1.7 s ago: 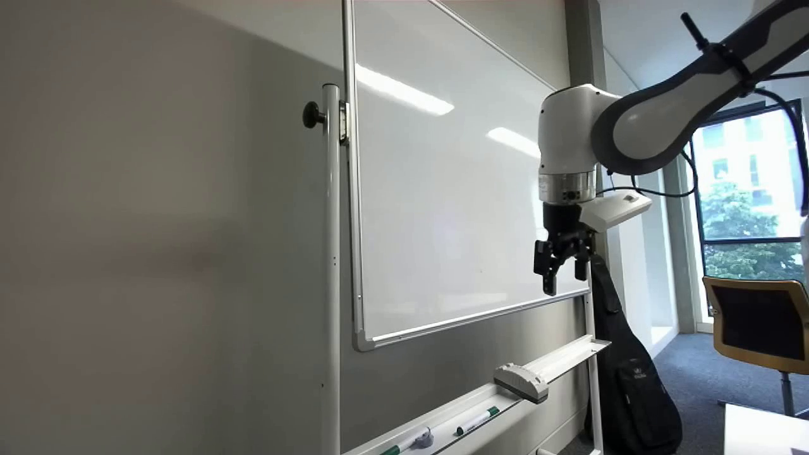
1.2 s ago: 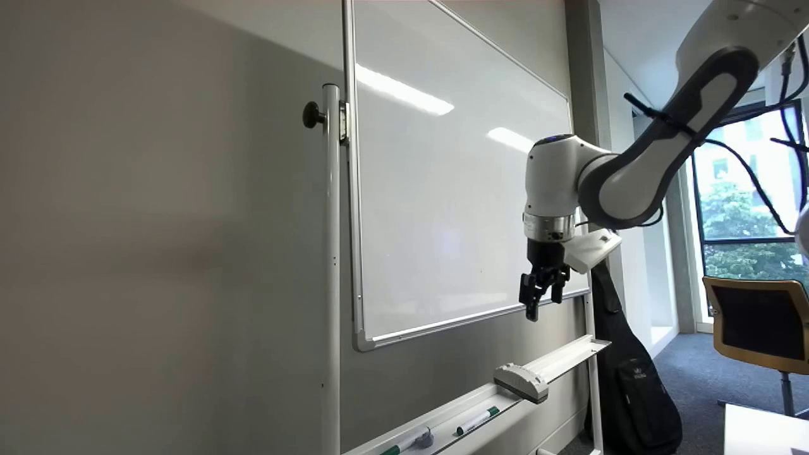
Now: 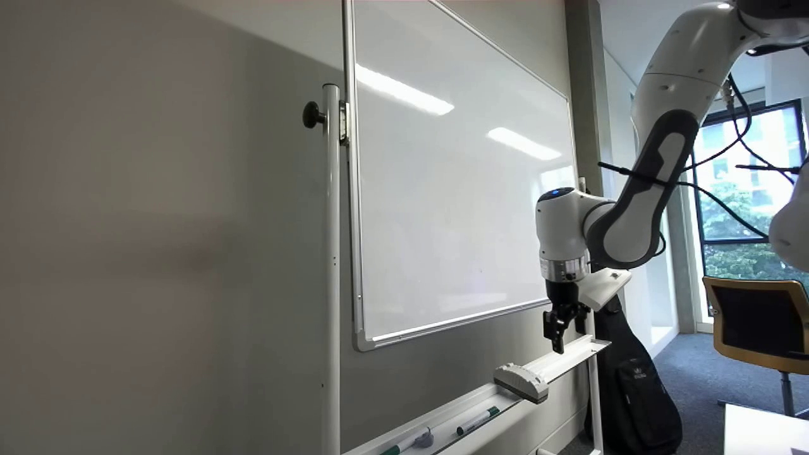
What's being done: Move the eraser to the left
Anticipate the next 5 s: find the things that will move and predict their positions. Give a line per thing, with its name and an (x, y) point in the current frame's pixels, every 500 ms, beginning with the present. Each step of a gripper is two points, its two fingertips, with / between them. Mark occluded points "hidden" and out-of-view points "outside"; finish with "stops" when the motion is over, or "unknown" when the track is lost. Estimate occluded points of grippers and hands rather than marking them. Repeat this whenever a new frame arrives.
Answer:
gripper: (578, 333)/(558, 352) (584, 357)/(563, 373) (564, 359)/(544, 372) (543, 350)/(523, 360) (542, 358)/(521, 368) (541, 364)/(521, 373) (537, 370)/(516, 379) (531, 382)/(516, 390) (530, 384)/(517, 390) (535, 380)/(521, 387) (525, 395)/(512, 403)

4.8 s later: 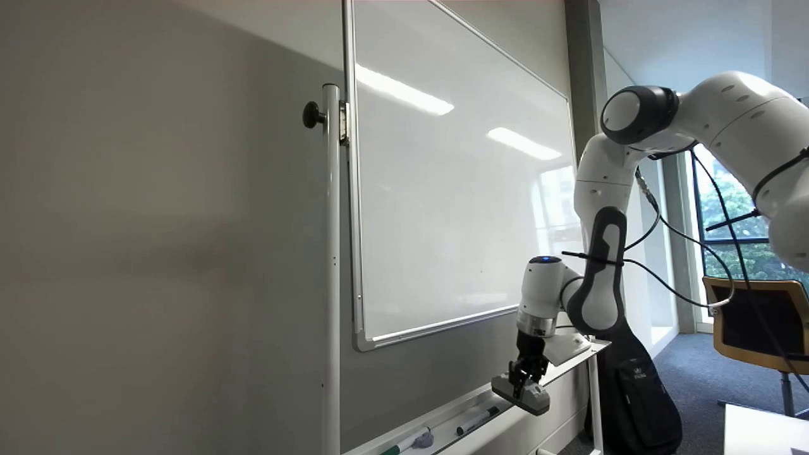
grey whiteboard eraser: (521, 393) (502, 386) (487, 375) (465, 382) (459, 402) (455, 408) (449, 410) (445, 412) (444, 414) stops
gripper: (531, 392)/(517, 399) (512, 386)/(500, 393) (497, 373)/(486, 381) (474, 381)/(461, 387) (471, 401)/(455, 408) (467, 406)/(449, 413) (461, 406)/(442, 412) (458, 411)/(440, 418) (454, 410)/(436, 417) (456, 408)/(433, 416) (461, 405)/(434, 416)

